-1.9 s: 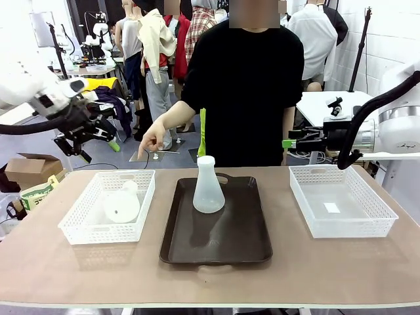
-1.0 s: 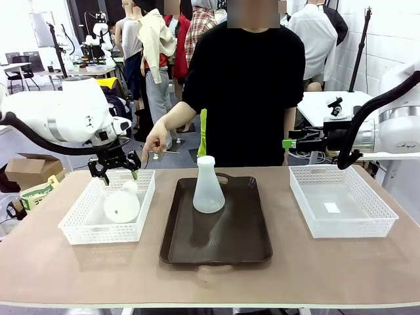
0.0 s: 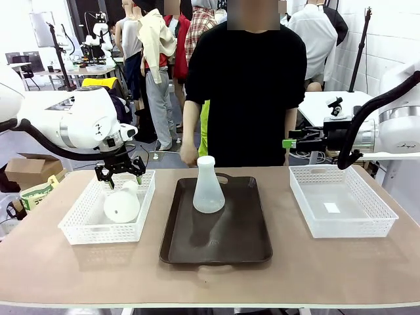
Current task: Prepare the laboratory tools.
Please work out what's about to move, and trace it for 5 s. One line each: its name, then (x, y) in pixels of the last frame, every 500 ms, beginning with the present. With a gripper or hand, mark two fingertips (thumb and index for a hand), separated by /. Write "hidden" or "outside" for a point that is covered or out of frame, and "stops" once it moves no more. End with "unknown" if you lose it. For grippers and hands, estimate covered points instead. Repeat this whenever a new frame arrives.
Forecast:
translucent white conical flask: (123, 203) (123, 203) (123, 203) (122, 203) (122, 203) (122, 203) (122, 203) (122, 203) (122, 203) (106, 177) (98, 175)
hand on the left: (196, 163)/(190, 167) (202, 172)/(199, 177) outside outside outside outside outside outside outside outside outside
hand on the right: outside outside outside outside outside outside outside outside outside (283, 168)/(285, 173) (291, 159)/(295, 167)
robot's left gripper: (140, 184)/(115, 188) (140, 185)/(114, 189) (139, 189)/(113, 193) (139, 192)/(121, 194) (137, 193)/(124, 195) (137, 193)/(123, 195) (137, 193)/(123, 195) (137, 193)/(123, 195) (137, 193)/(123, 195) (127, 167)/(112, 168) (122, 160)/(107, 160)

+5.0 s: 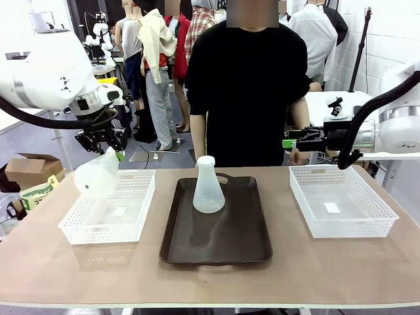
translucent white conical flask: (98, 175) (98, 175) (99, 176) (99, 176) (116, 165) (133, 154) (150, 142) (146, 147) (160, 163) (193, 186) (208, 195)
hand on the right: (291, 159)/(295, 167) (276, 155)/(279, 168) (260, 151)/(262, 170) (245, 146)/(246, 171) (242, 145)/(244, 170) (239, 144)/(242, 168) (236, 142)/(240, 167) (237, 144)/(240, 168) (237, 146)/(241, 170) (246, 144)/(248, 165) (263, 151)/(264, 162)
robot's left gripper: (122, 160)/(107, 160) (123, 159)/(108, 160) (123, 160)/(108, 161) (123, 160)/(108, 161) (135, 149)/(122, 149) (171, 118)/(161, 116) (167, 121)/(170, 116) (157, 130)/(163, 125) (169, 140)/(175, 135) (199, 170)/(204, 160) (213, 179)/(217, 169)

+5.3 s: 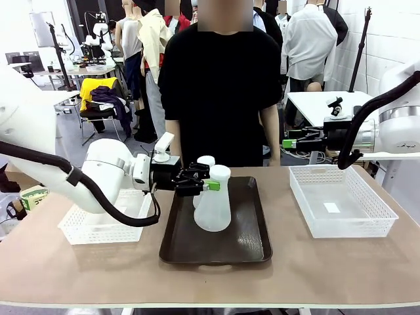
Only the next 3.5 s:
translucent white conical flask: (214, 201) (211, 206) (208, 209) stops
robot's left gripper: (219, 186)/(223, 176) (220, 194)/(224, 185) (215, 197)/(222, 184) (205, 201)/(214, 185) stops

